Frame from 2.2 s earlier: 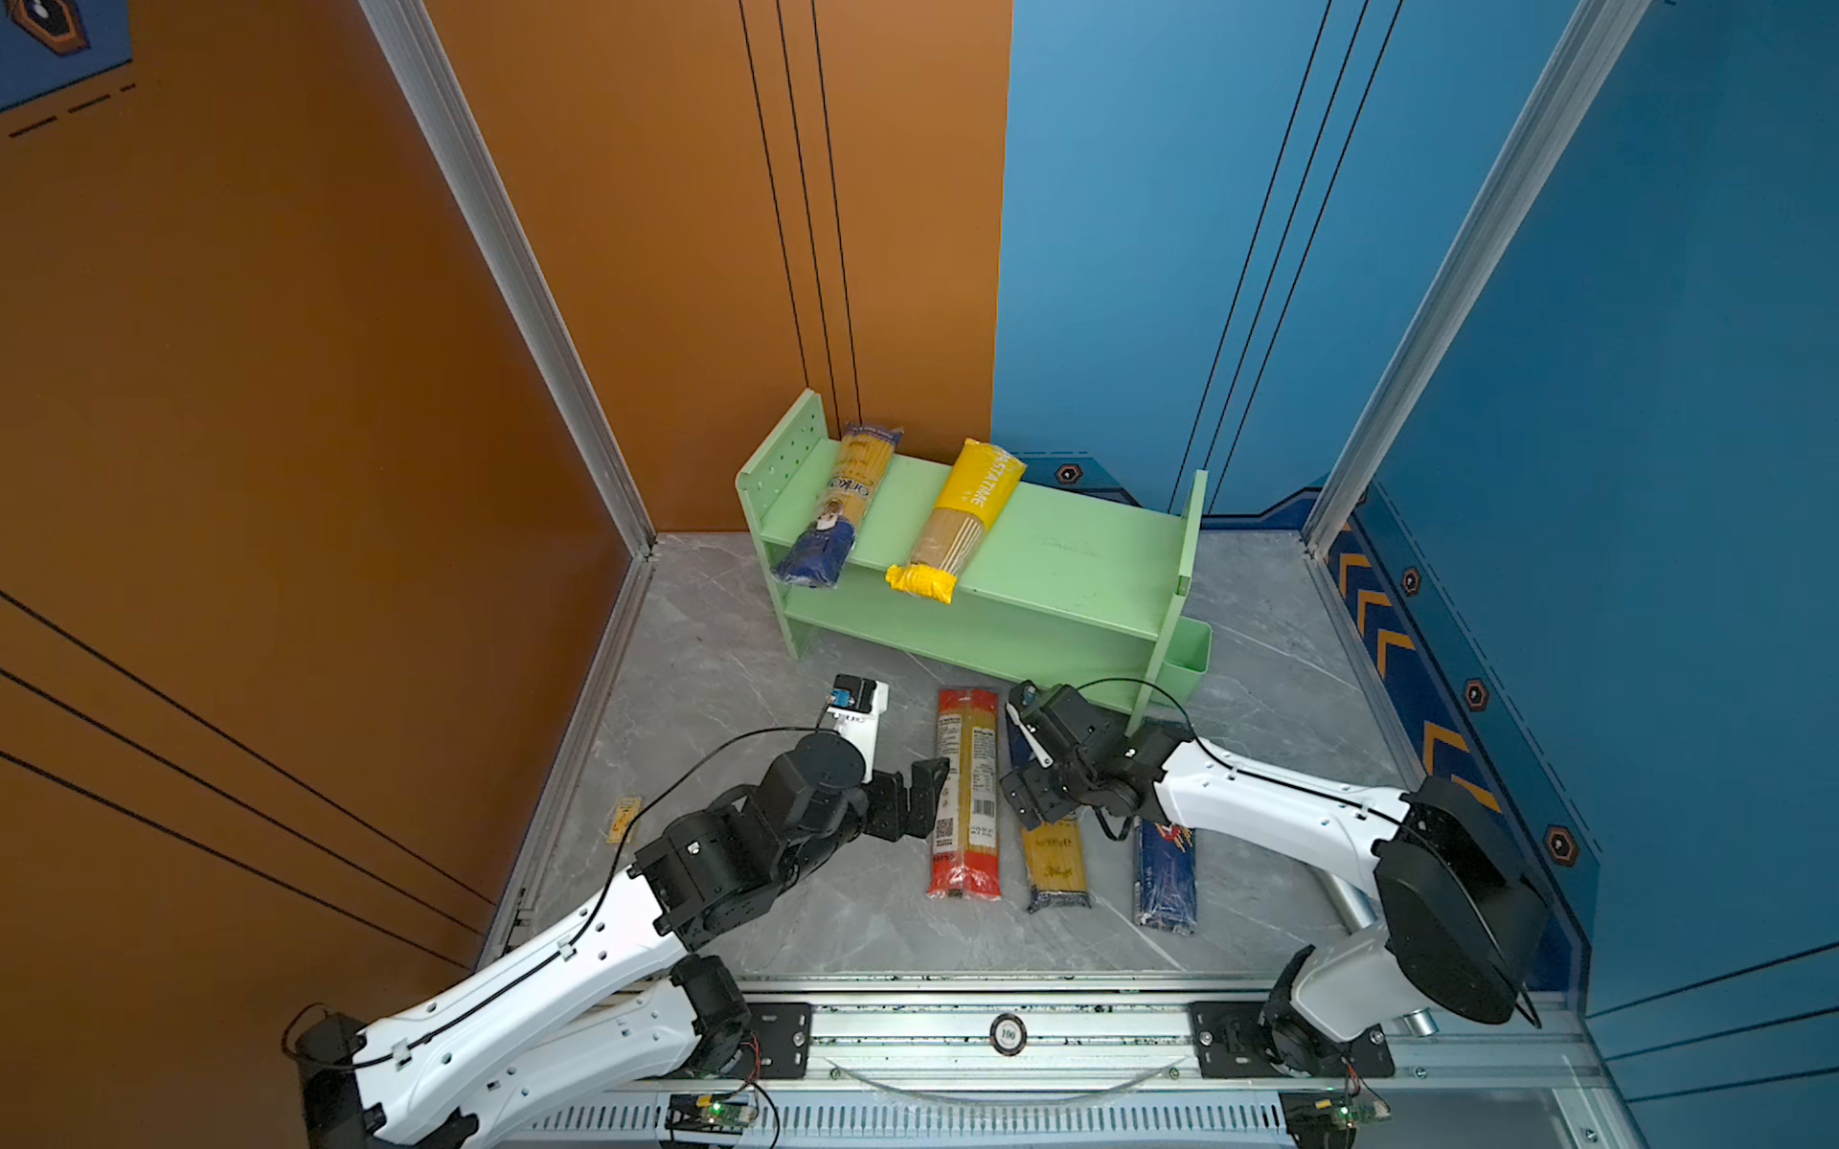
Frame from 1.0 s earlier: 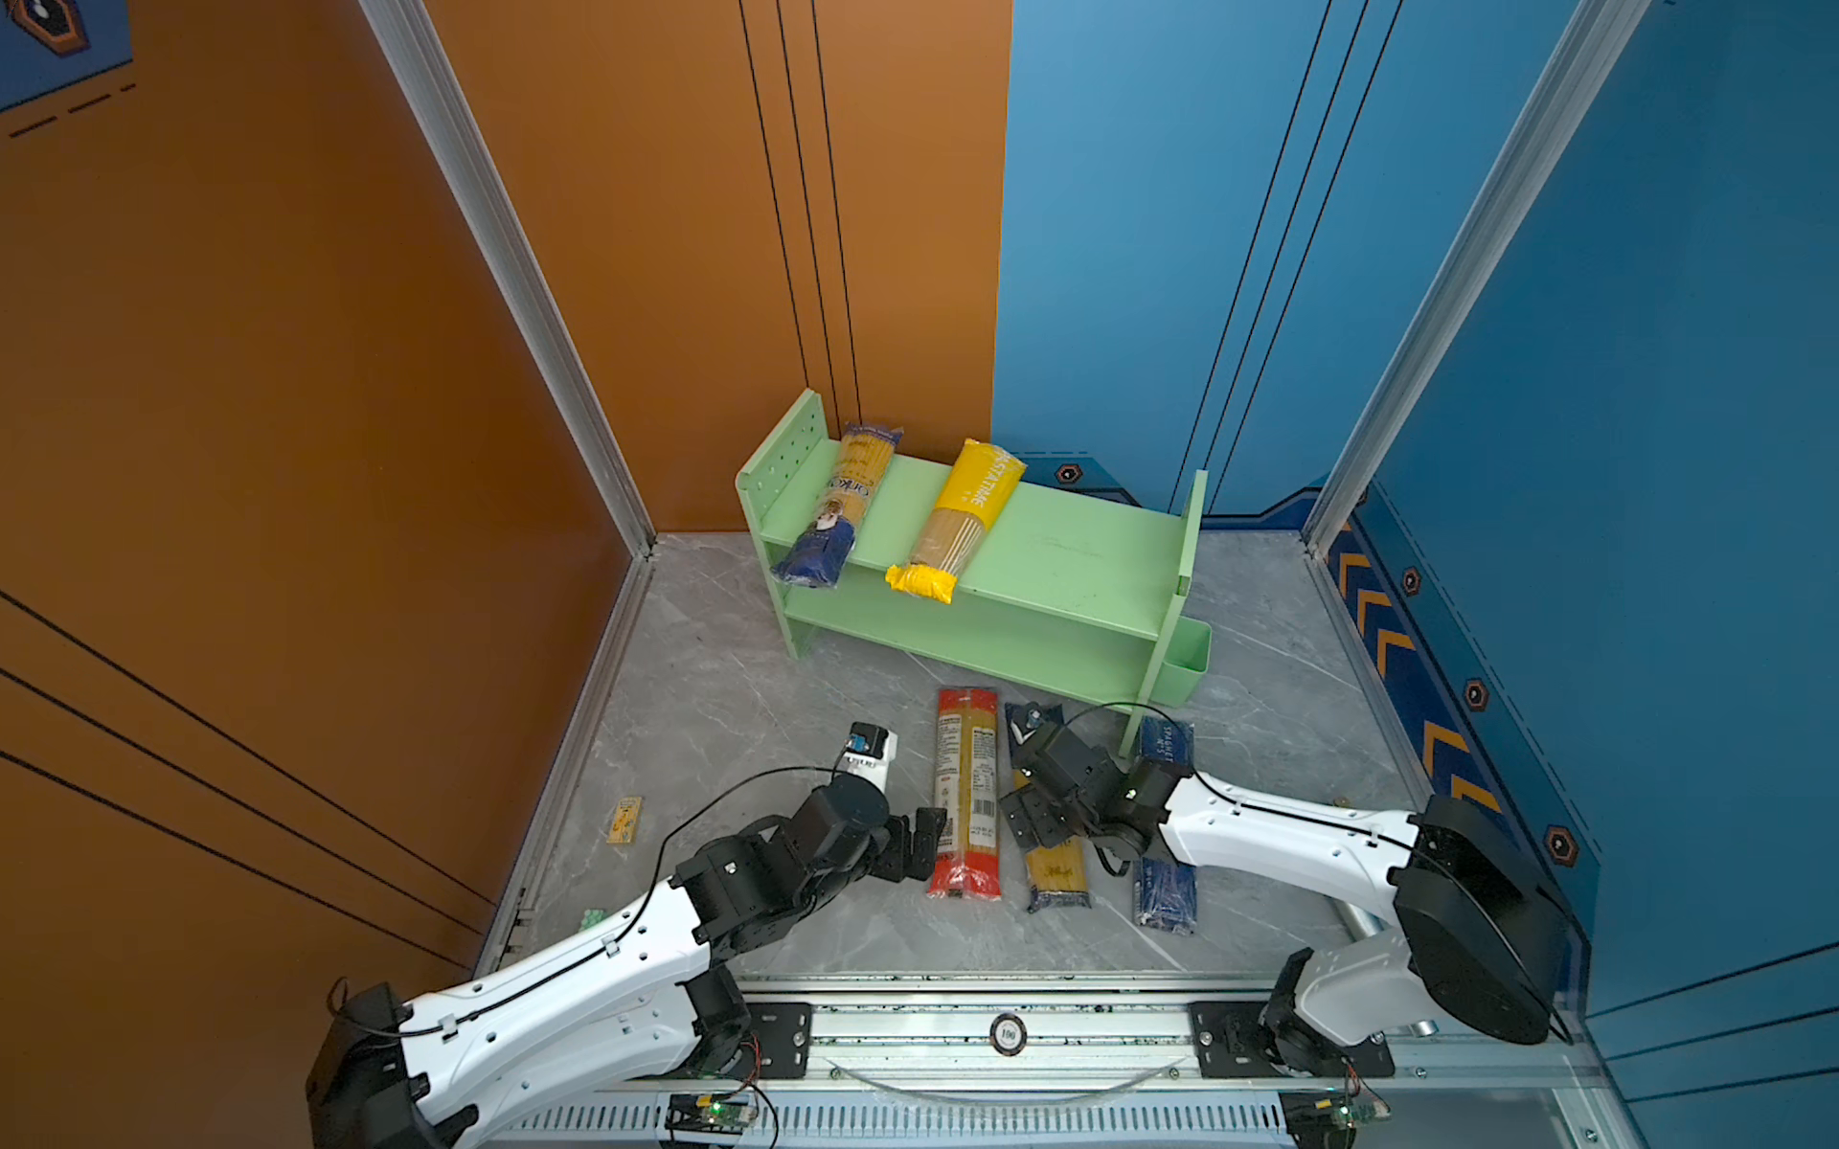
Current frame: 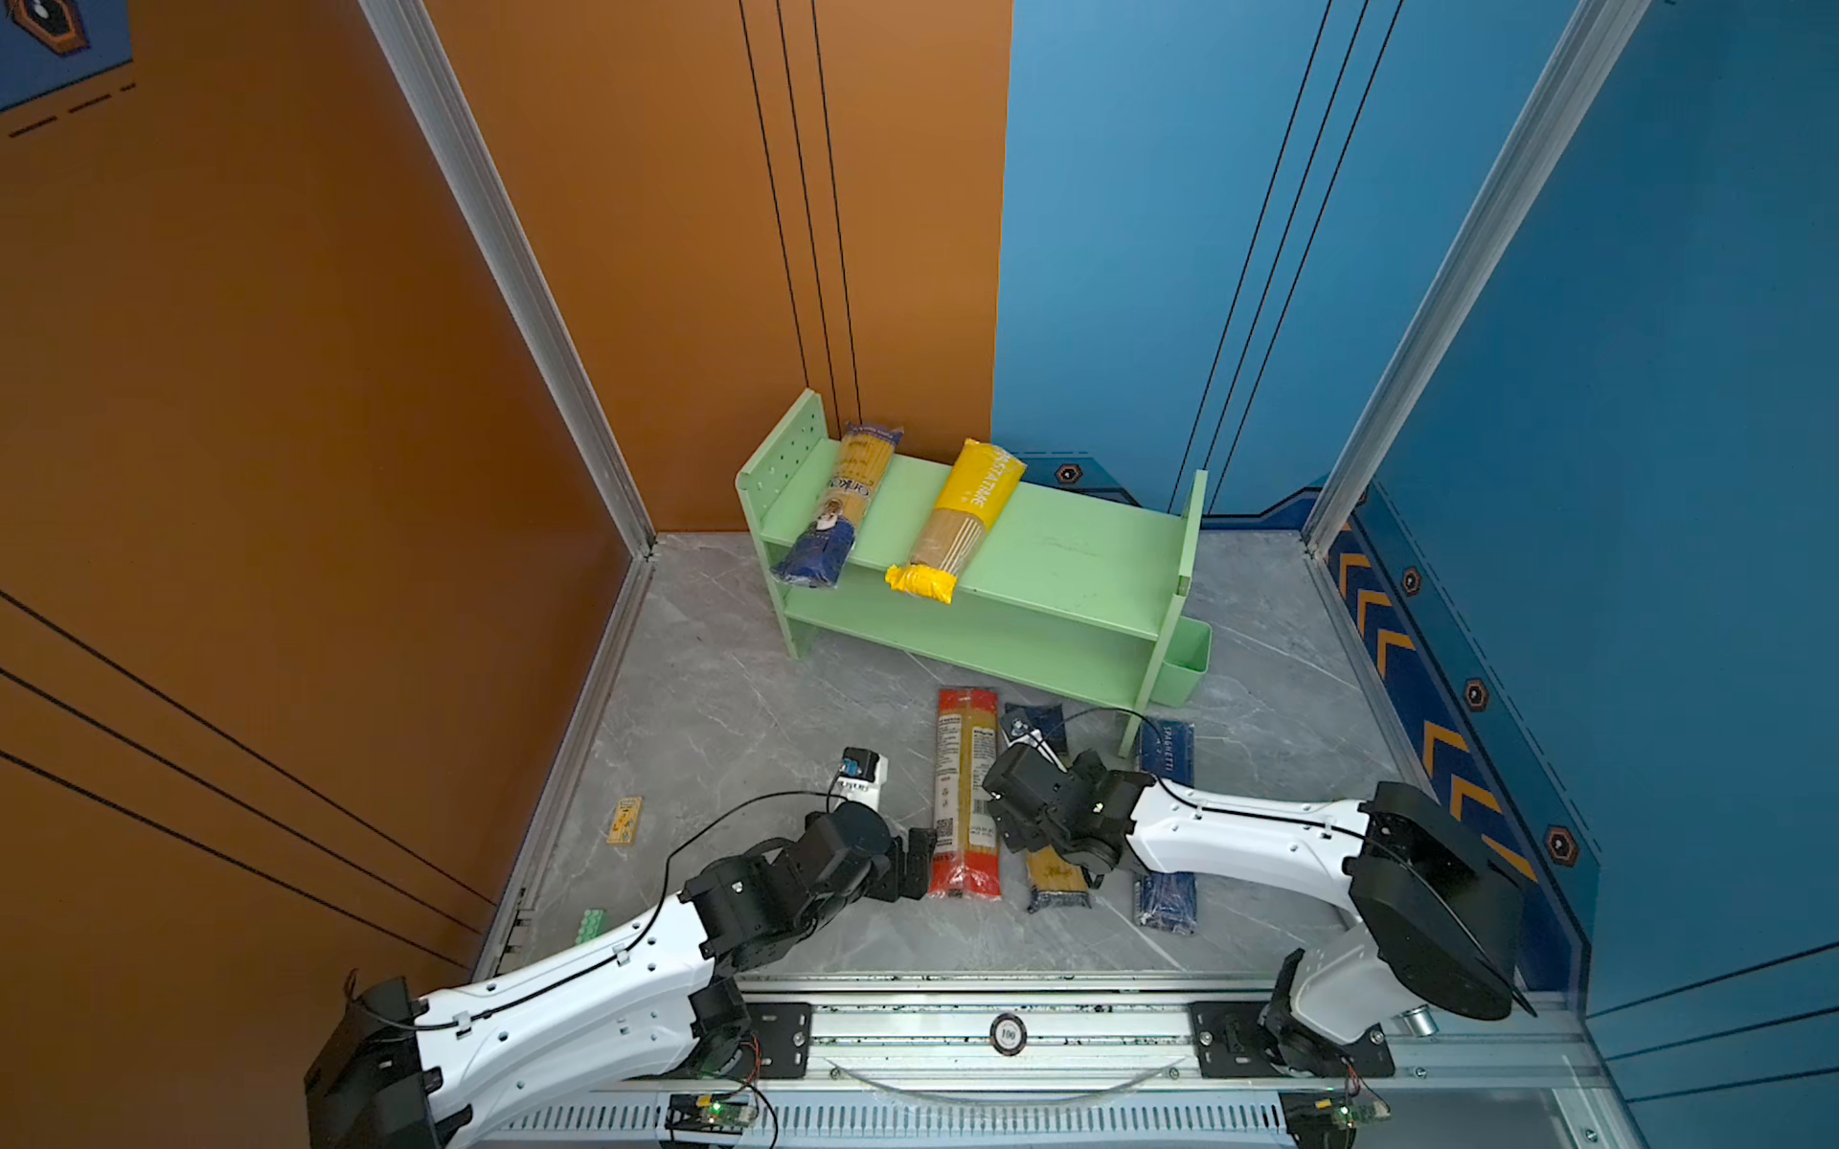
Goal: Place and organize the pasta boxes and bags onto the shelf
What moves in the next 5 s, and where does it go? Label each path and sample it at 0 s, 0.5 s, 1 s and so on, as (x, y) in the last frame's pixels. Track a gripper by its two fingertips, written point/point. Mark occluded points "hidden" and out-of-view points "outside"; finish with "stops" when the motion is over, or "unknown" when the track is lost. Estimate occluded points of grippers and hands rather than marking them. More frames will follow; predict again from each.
robot's left gripper: (868, 823)/(937, 837) (867, 827)/(935, 839) (867, 831)/(935, 843) (863, 832)/(931, 850) (866, 827)/(932, 849) (886, 825)/(950, 849) (897, 823)/(960, 849) (914, 822)/(955, 838) (928, 821)/(951, 830) (928, 827)/(947, 834) (907, 853)/(923, 860)
robot's right gripper: (1008, 803)/(1074, 768) (1009, 813)/(1072, 778) (968, 813)/(1030, 776) (996, 799)/(1061, 762) (1059, 786)/(1129, 755) (1086, 784)/(1158, 759) (1096, 789)/(1168, 767) (1098, 796)/(1169, 775) stops

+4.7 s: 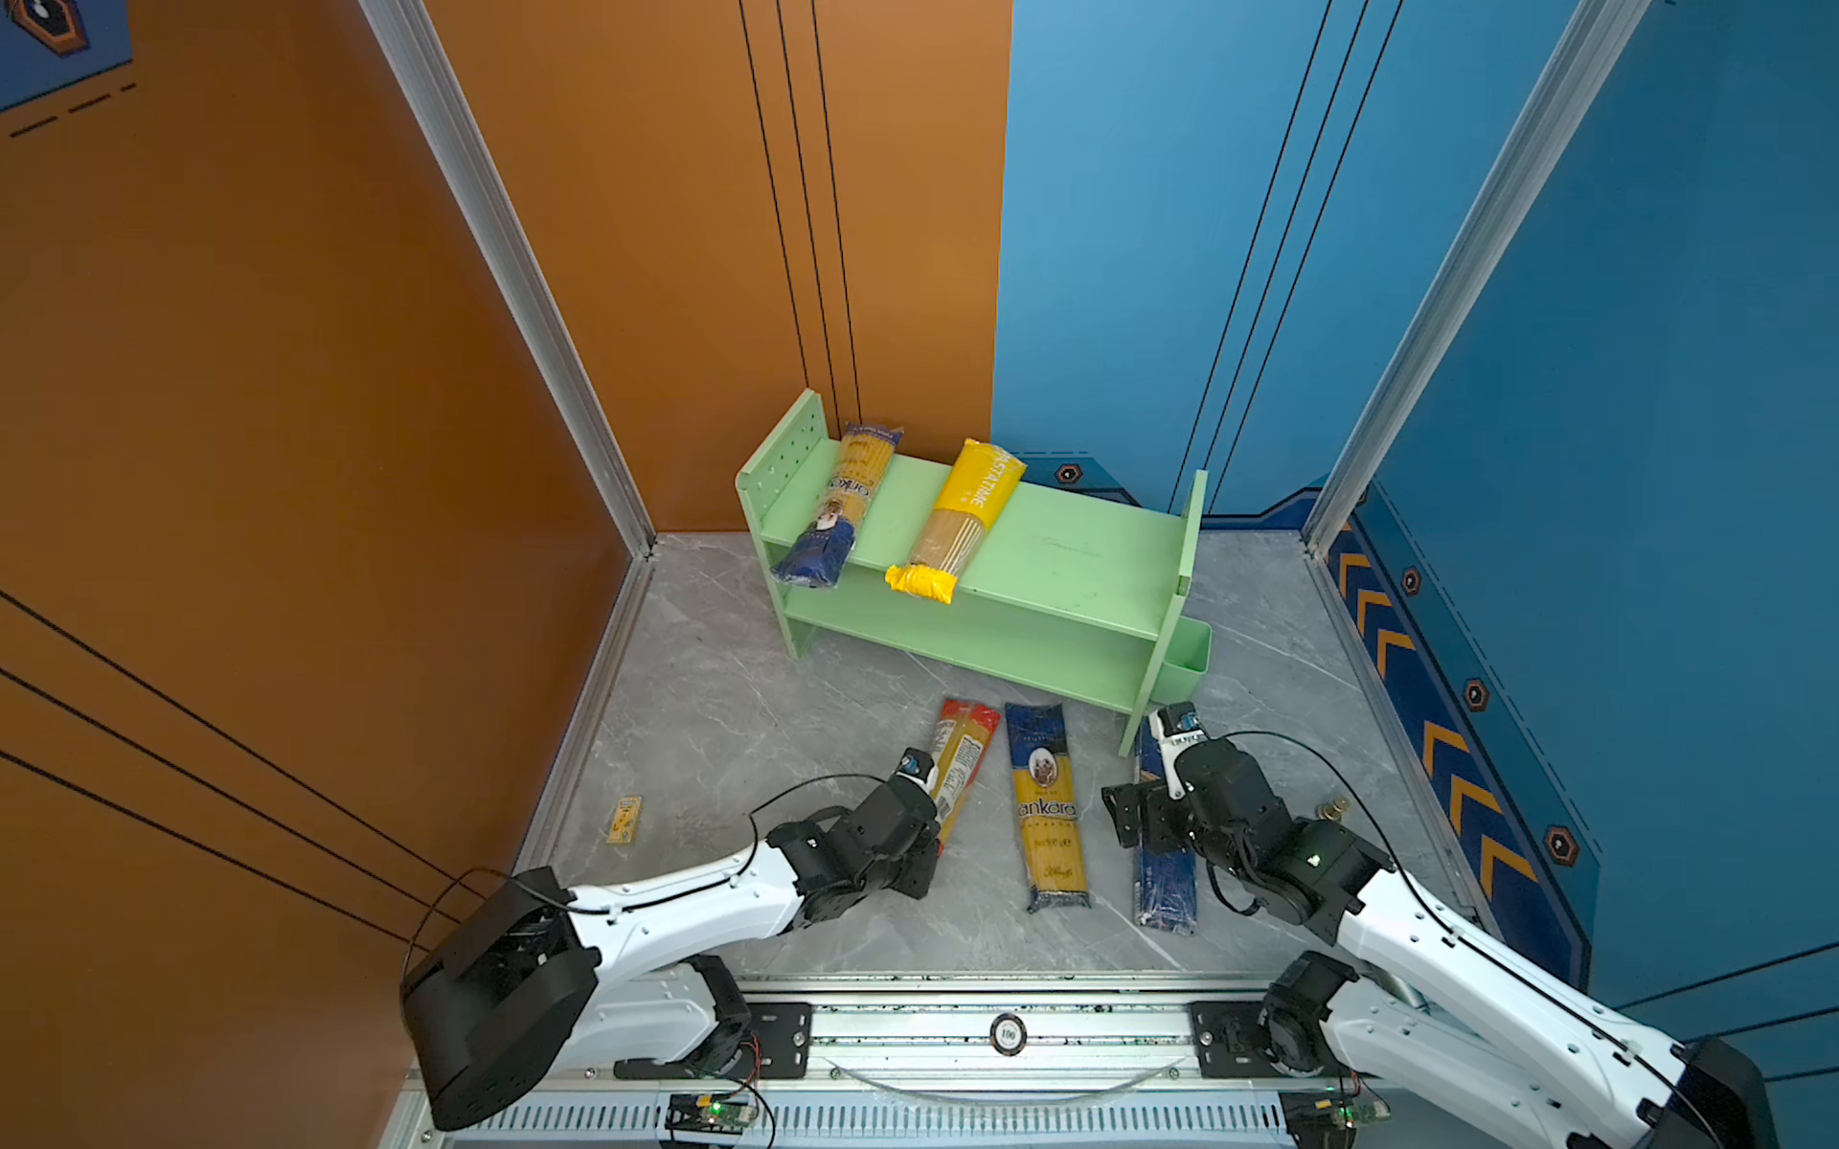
red spaghetti bag: (940, 793) (928, 816) (925, 810) (951, 773) (982, 738) (1051, 654) (1081, 561) (1100, 494) (1098, 503) stops
robot's left gripper: (918, 836)/(936, 844) (902, 860)/(917, 867) (897, 855)/(913, 861) (911, 826)/(926, 834) (926, 815)/(940, 825) (992, 728)/(1006, 740) (1055, 588)/(1073, 597) (1067, 548)/(1085, 553) stops

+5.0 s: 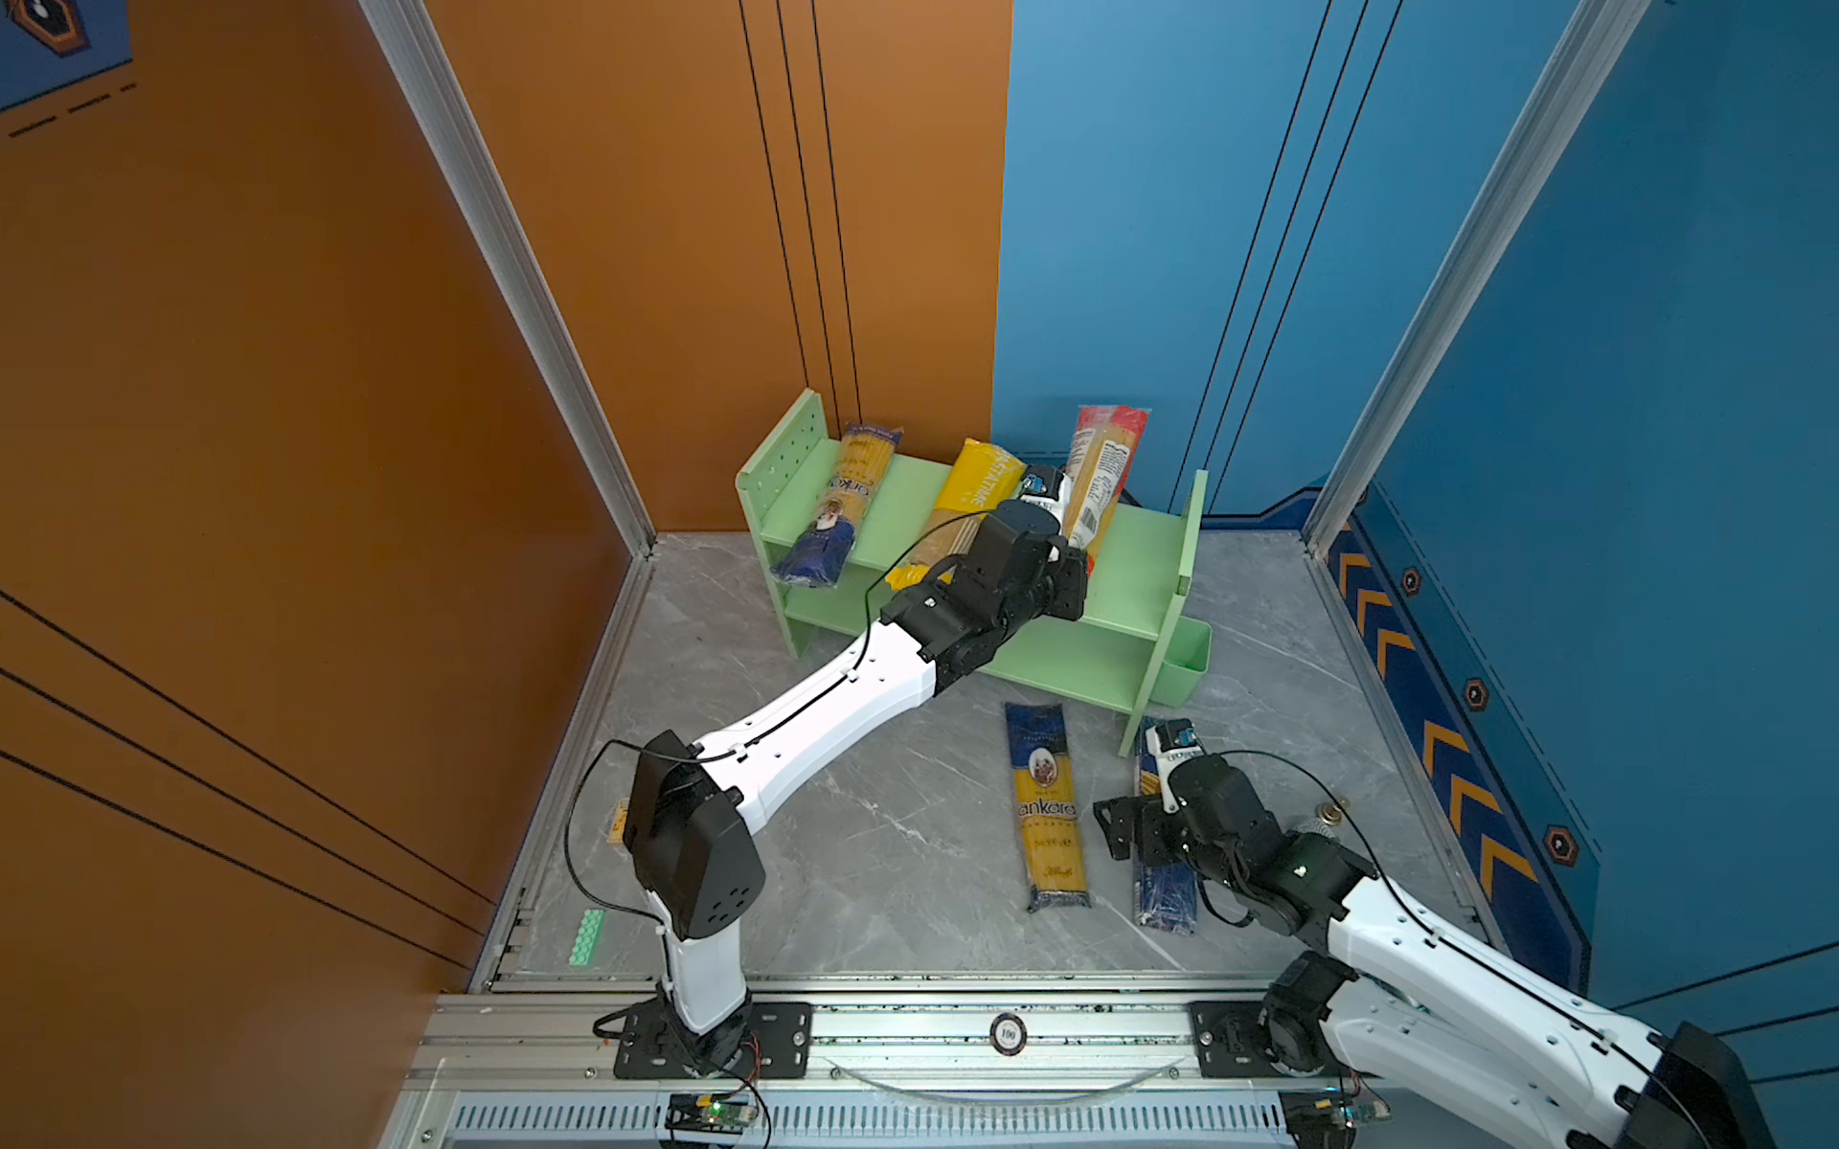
red spaghetti bag: (1089, 508) (1089, 526) (1083, 534) stops
robot's left gripper: (1064, 549)/(1085, 553) (1069, 552)/(1086, 556) (1069, 562)/(1087, 566) (1065, 562)/(1087, 566) (1053, 560)/(1094, 568) (1032, 551)/(1102, 567) (1016, 583)/(1100, 613) (969, 688)/(1044, 725) (935, 759)/(1006, 788) (919, 796)/(987, 819) (903, 818)/(971, 838)
robot's right gripper: (1099, 808)/(1168, 797) (1100, 808)/(1169, 797) (1102, 808)/(1171, 797) (1104, 809)/(1173, 799) (1105, 809)/(1173, 799) (1104, 811)/(1173, 801) (1104, 815)/(1173, 805) (1107, 819)/(1179, 812) (1092, 811)/(1166, 802) (1083, 815)/(1157, 803) (1042, 815)/(1114, 796)

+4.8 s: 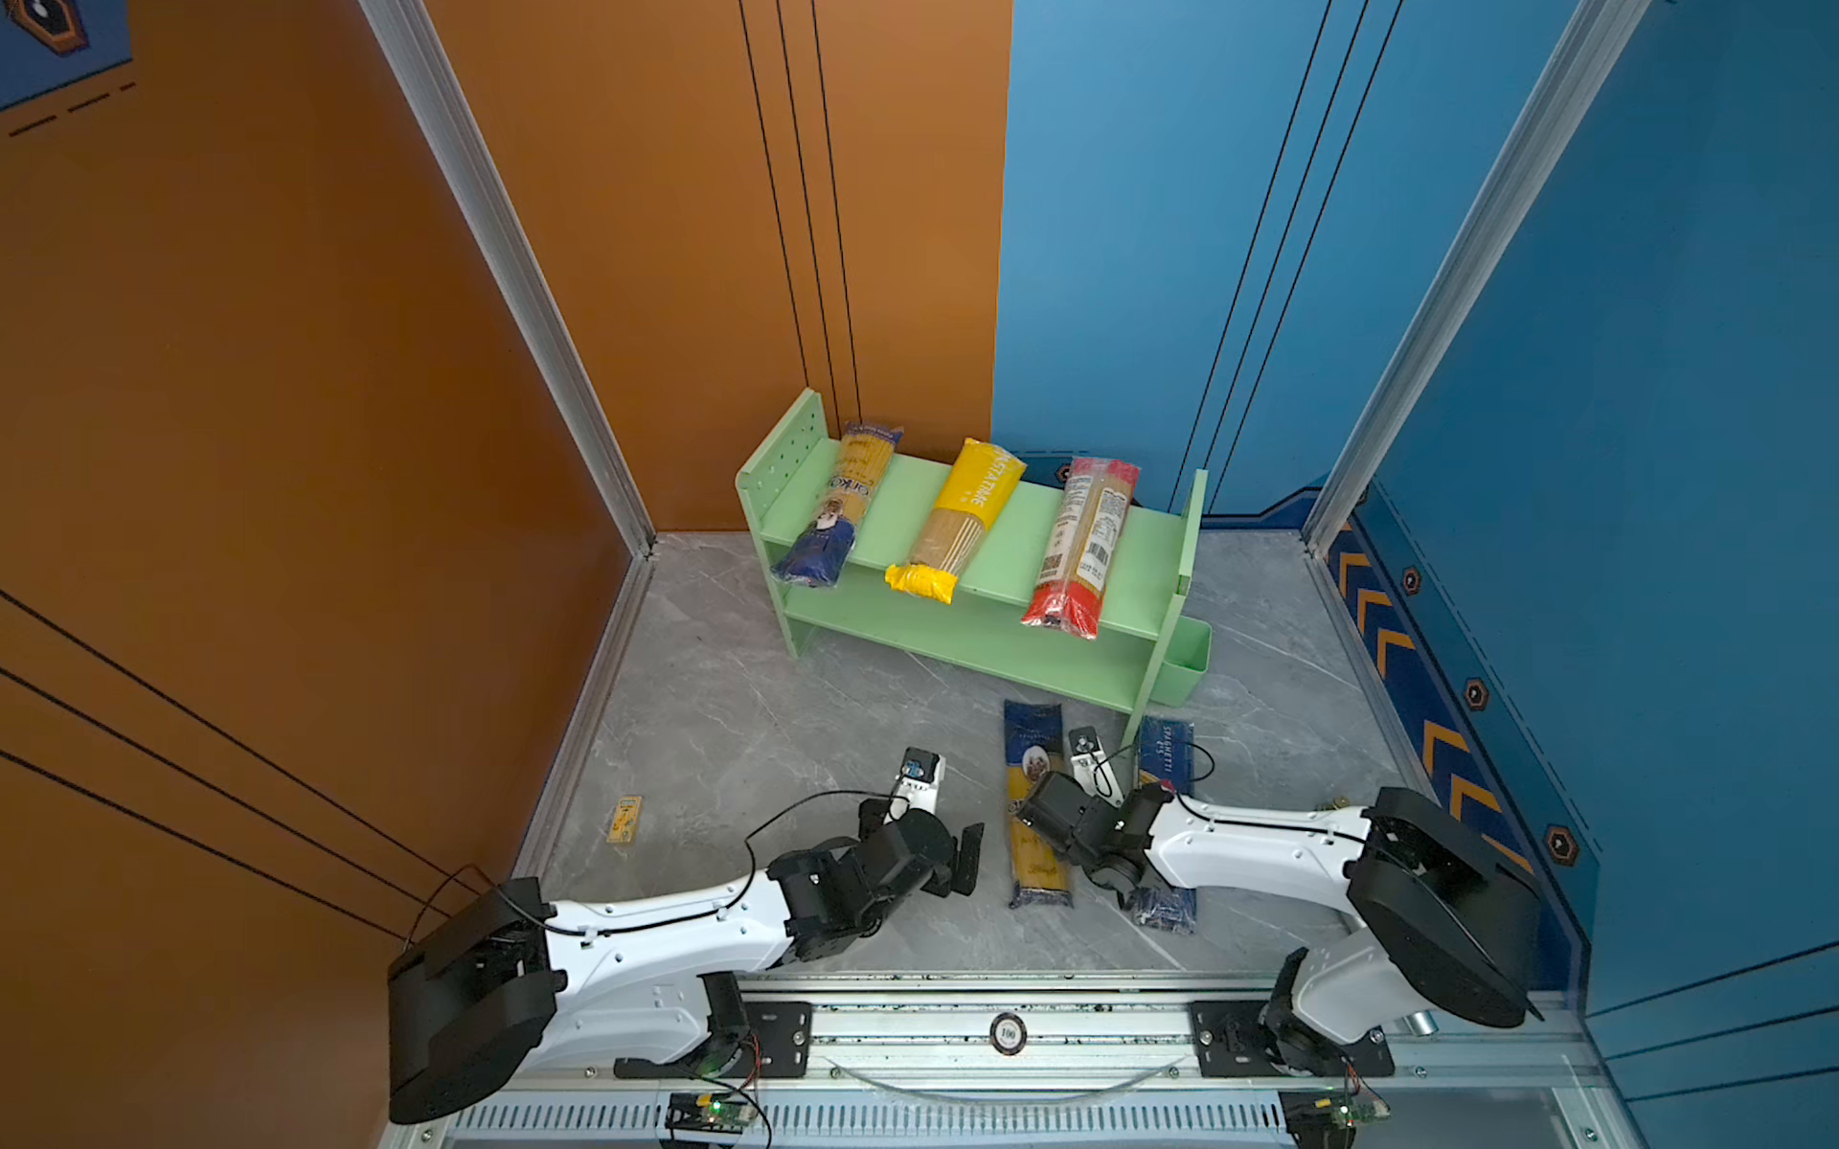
navy and yellow spaghetti bag: (1037, 804) (1011, 798) (1000, 796) (1000, 796) (1000, 796) (1000, 796) (1002, 792) (984, 795) (951, 792) (937, 787) (932, 776)
robot's left gripper: (915, 808)/(983, 829) (896, 823)/(963, 842) (898, 829)/(965, 850) (918, 827)/(984, 851) (938, 821)/(1003, 847) (948, 835)/(1012, 866) (967, 841)/(995, 855) (955, 845)/(976, 855) (914, 857)/(935, 867) (882, 861)/(904, 873) (890, 847)/(912, 859)
robot's right gripper: (1068, 815)/(1141, 799) (1028, 816)/(1098, 794) (1030, 804)/(1102, 778) (1080, 801)/(1157, 779) (1118, 797)/(1197, 787) (1124, 800)/(1202, 793) stops

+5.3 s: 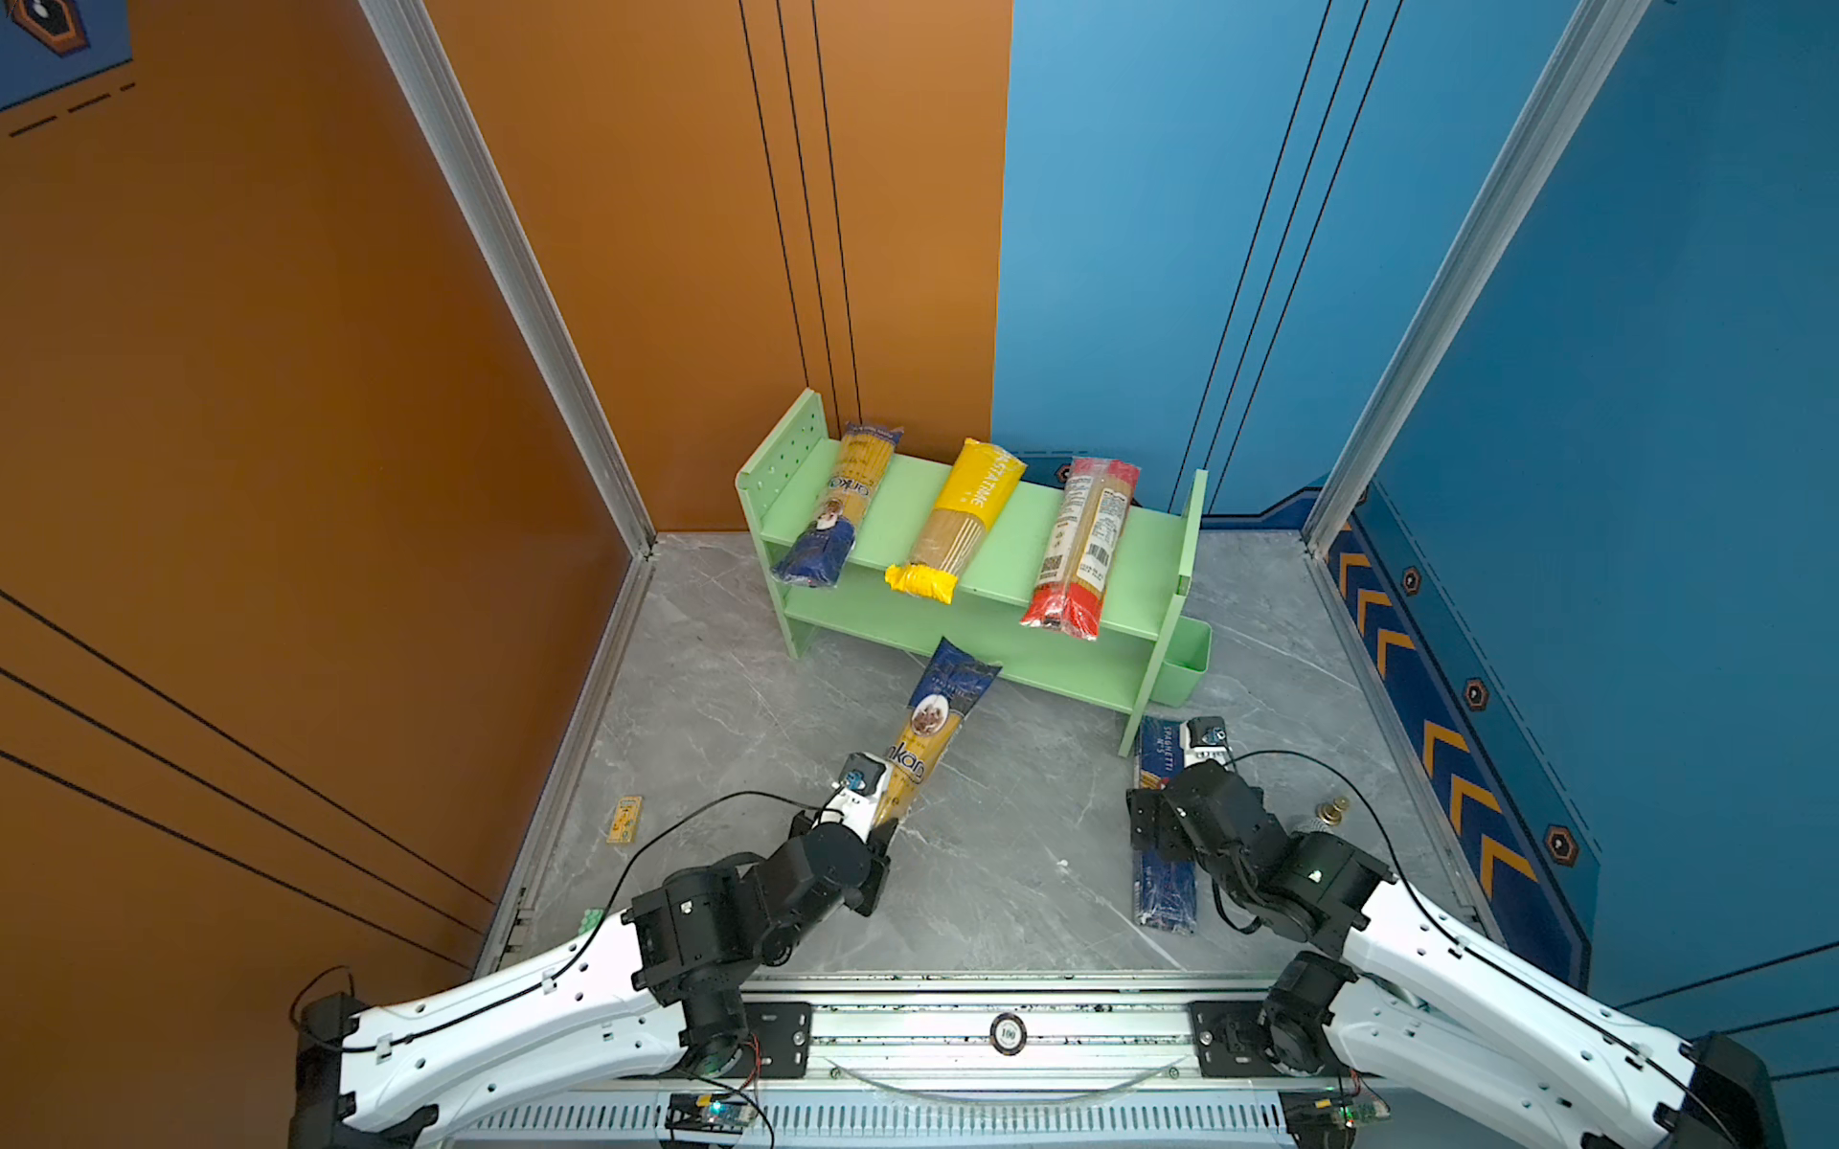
navy and yellow spaghetti bag: (917, 741) (882, 678) (891, 629) (901, 603) stops
robot's left gripper: (872, 810)/(895, 822) (844, 748)/(867, 755) (850, 693)/(873, 700) (861, 658)/(883, 665) (873, 630)/(894, 637) (873, 630)/(894, 637) (870, 627)/(897, 636) (869, 601)/(903, 611) (855, 618)/(900, 632) (851, 671)/(903, 687) (888, 746)/(935, 768)
robot's right gripper: (1133, 796)/(1211, 793) (1128, 796)/(1206, 794) (1126, 796)/(1204, 794) (1126, 795)/(1203, 793) (1126, 795)/(1204, 793) (1129, 794)/(1207, 792) (1130, 793)/(1207, 792) (1131, 792)/(1208, 791) (1141, 802)/(1220, 805) (1149, 814)/(1229, 827) (1130, 846)/(1206, 859)

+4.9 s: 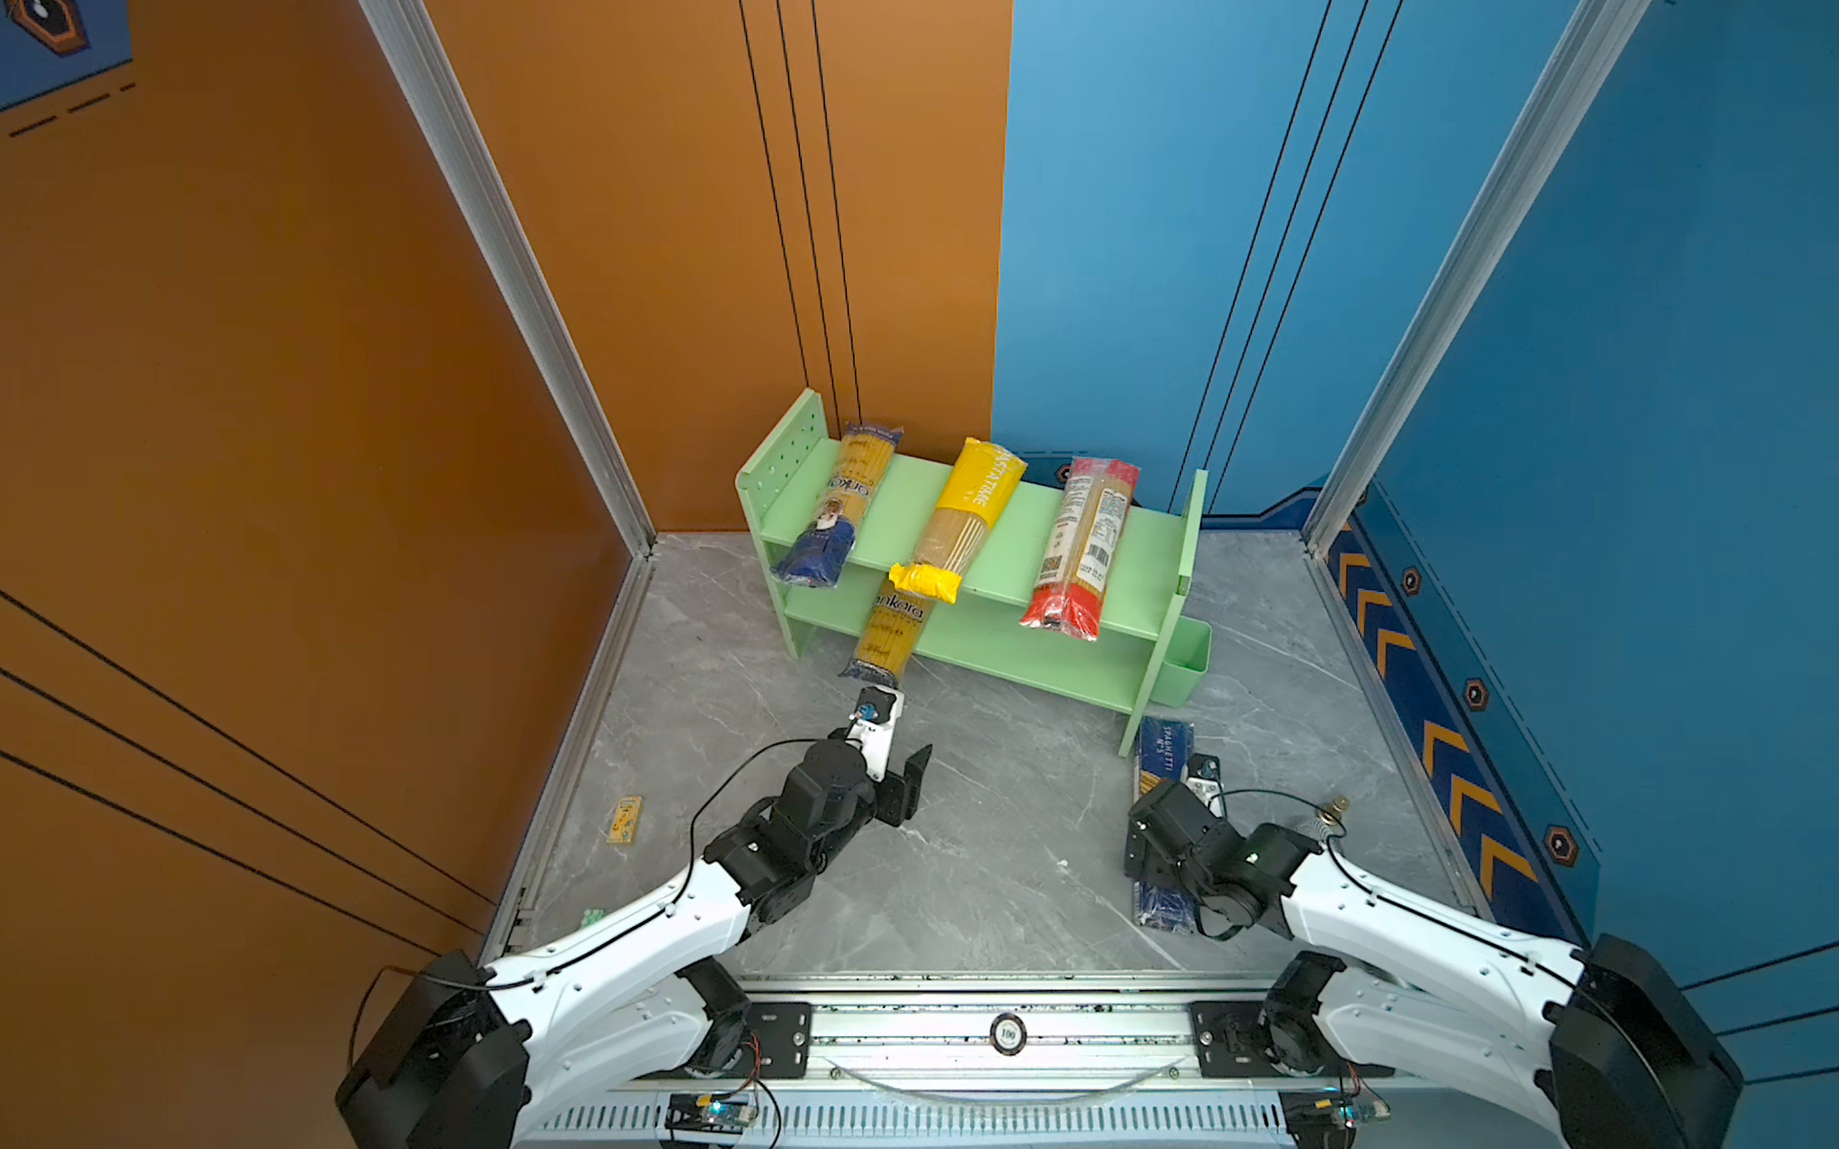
blue Barilla pasta box: (1164, 824) (1149, 819) (1135, 814) (1123, 810) (1123, 810) (1123, 810) (1127, 808) (1131, 805) (1120, 809) (1091, 825) (1053, 821)
robot's left gripper: (885, 729)/(931, 749) (884, 762)/(936, 785) (913, 794)/(971, 833) (947, 811)/(1001, 861) (1021, 815)/(1073, 873) (1056, 815)/(1106, 874) (1066, 824)/(1114, 883) (1081, 829)/(1116, 871) (1089, 836)/(1106, 856) (1039, 855)/(1056, 876) (1009, 864)/(1026, 887)
robot's right gripper: (1135, 841)/(1212, 855) (1106, 846)/(1168, 852) (1068, 844)/(1134, 847) (1077, 828)/(1146, 834) (1148, 815)/(1216, 842) (1159, 818)/(1225, 849) (1164, 817)/(1229, 850) (1166, 815)/(1231, 848) (1171, 815)/(1236, 850) (1180, 818)/(1246, 855) (1184, 816)/(1251, 854)

